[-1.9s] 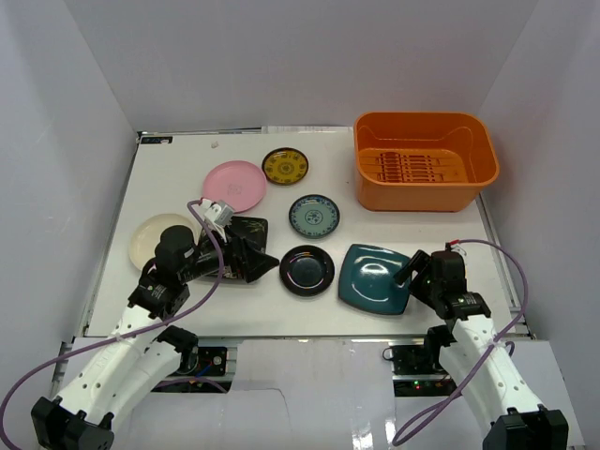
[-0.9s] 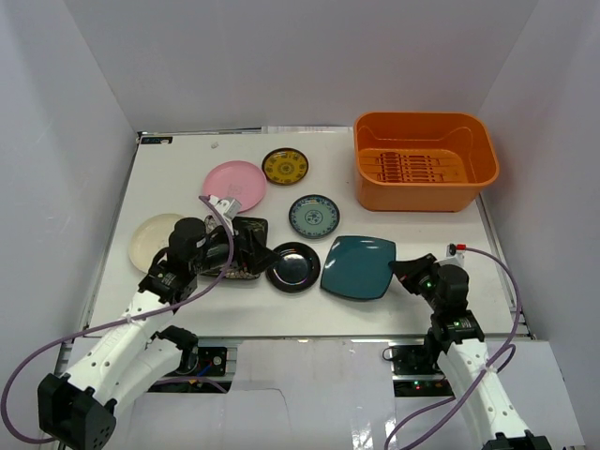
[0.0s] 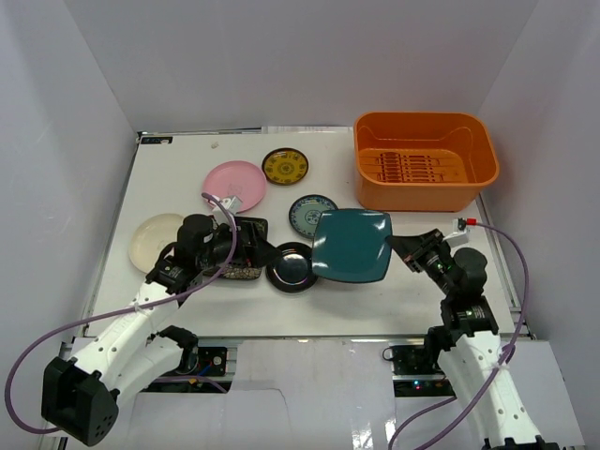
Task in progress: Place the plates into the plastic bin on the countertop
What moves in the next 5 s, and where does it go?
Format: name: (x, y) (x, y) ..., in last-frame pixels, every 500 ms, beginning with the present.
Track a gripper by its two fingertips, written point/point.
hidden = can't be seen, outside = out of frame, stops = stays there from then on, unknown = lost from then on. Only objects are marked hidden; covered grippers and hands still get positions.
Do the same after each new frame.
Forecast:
teal square plate: (352, 246) (378, 169) (413, 132) (405, 137) (401, 151) (407, 164) stops
black floral square plate: (232, 247) (232, 247) (232, 247) (232, 247) (232, 247) (232, 247) (232, 247) (238, 239) (237, 248) (248, 224) (288, 236)
robot's left gripper: (261, 251)/(281, 253) (256, 257)/(277, 257) (247, 267)/(268, 259) (231, 276)/(252, 261) (225, 279)/(246, 263) (222, 294)/(241, 274) (220, 281)/(232, 265) (222, 263)/(223, 263) (217, 266)/(217, 266) (218, 236)/(218, 236) (247, 247)/(247, 247)
robot's right gripper: (387, 237)/(387, 237) (403, 163)/(403, 163) (454, 116)/(454, 116) (435, 122)/(435, 122) (421, 135)/(421, 135) (419, 141)/(443, 152) (362, 166)/(387, 170) (318, 248)/(340, 244) (308, 258)/(329, 251) (288, 239)/(305, 224) (298, 227)/(301, 226)

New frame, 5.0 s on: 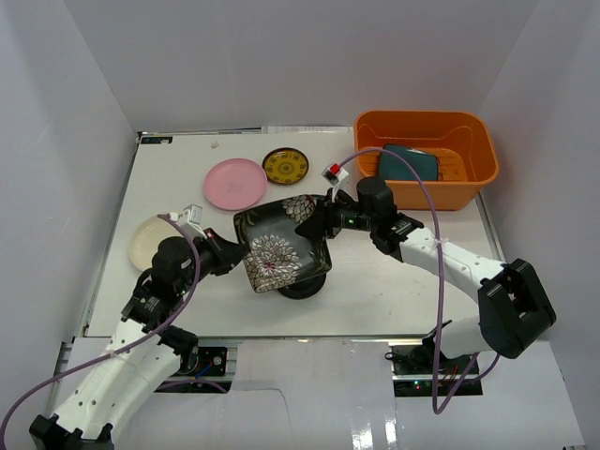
black floral square plate: (282, 243) (352, 169) (398, 148) (406, 160) (402, 164) stops
pink round plate: (235, 184) (235, 184) (235, 184) (235, 184) (235, 184) (234, 185) (230, 191) (229, 194) (236, 194) (232, 166) (236, 158)
robot's left gripper: (247, 246)/(247, 246) (240, 216)/(261, 213) (235, 225)/(260, 223) (228, 227)/(254, 217) (218, 225)/(239, 209) (214, 202)/(228, 189) (211, 208)/(226, 195) (201, 210)/(214, 197) (213, 213)/(213, 213) (199, 172)/(199, 172) (209, 186)/(209, 186)
robot's right gripper: (296, 228)/(302, 224) (355, 180)/(357, 180) (431, 135)/(433, 136) (425, 149)/(441, 161) (437, 127)/(462, 143) (336, 207)/(361, 207) (301, 244)/(324, 237) (294, 244)/(318, 236) (286, 254)/(309, 244) (248, 258)/(270, 252) (191, 237)/(216, 233)

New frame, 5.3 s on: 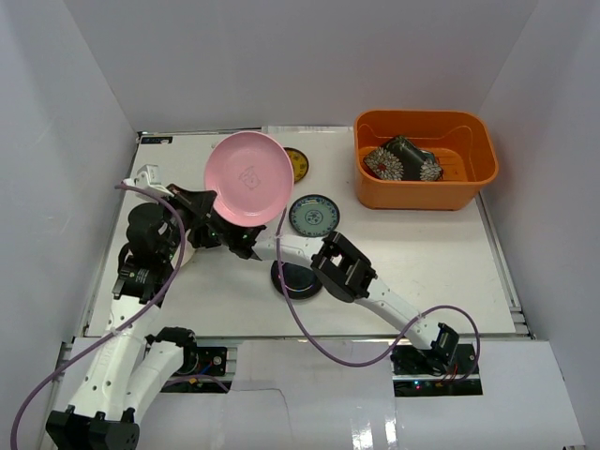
pink round plate: (248, 179) (244, 163) (281, 153) (357, 145) (396, 148) (414, 151) (411, 157) (417, 160) stops
cream round plate: (163, 244) (202, 258) (367, 132) (417, 160) (416, 168) (417, 166) (417, 165) hidden hidden hidden hidden
black round plate: (298, 273) (298, 273) (298, 273) (298, 273) (298, 273) (298, 273) (298, 273) (296, 273) (312, 232) (365, 172) (414, 159)
yellow patterned plate: (285, 166) (285, 166) hidden (285, 166) (285, 166) (285, 166) (285, 166) (285, 166) (286, 165) (291, 160) (316, 147)
robot's left gripper: (213, 191)/(213, 191) (207, 178)/(207, 178) (244, 168)/(244, 168) (316, 141)/(316, 141) (359, 145)/(359, 145) (373, 144)/(387, 142) (314, 140)/(332, 136) (256, 182)/(270, 172) (264, 175)/(273, 166) (264, 176)/(264, 176) (289, 156)/(289, 156)
robot's right gripper: (190, 237)/(203, 234) (229, 240)/(229, 240) (413, 134)/(413, 134) (443, 163)/(448, 166) (474, 152)/(475, 153) (431, 187)/(439, 191) (351, 249)/(366, 250) (320, 275)/(335, 275) (317, 268)/(317, 268) (429, 139)/(429, 139) (433, 158)/(442, 165)

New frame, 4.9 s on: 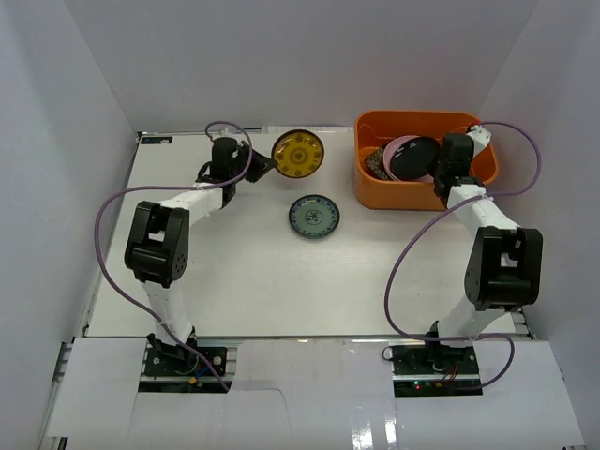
yellow patterned plate: (297, 154) (364, 136) (382, 150) (400, 164) (400, 164) (400, 164) (400, 164) (400, 164) (400, 164) (404, 162) (407, 162)
blue patterned plate: (314, 217) (314, 217) (314, 217) (314, 217) (314, 217) (314, 217) (319, 235) (326, 228) (409, 146) (430, 168) (434, 173)
robot's left gripper: (276, 163)/(276, 163) (348, 129)/(348, 129) (379, 146)/(389, 143) (342, 144)/(364, 141) (269, 234)/(288, 229) (292, 219)/(292, 219) (285, 237)/(285, 237) (297, 243)/(299, 243) (262, 235)/(283, 238) (246, 238)/(270, 243) (249, 228)/(273, 233)
robot's right gripper: (436, 162)/(438, 163) (460, 132)/(462, 133) (437, 183)/(437, 183) (426, 194)/(427, 194) (415, 206)/(418, 207) (398, 227)/(401, 227) (349, 249)/(371, 247) (342, 243)/(342, 243) (427, 148)/(427, 149) (439, 145)/(461, 163) (423, 170)/(446, 177)

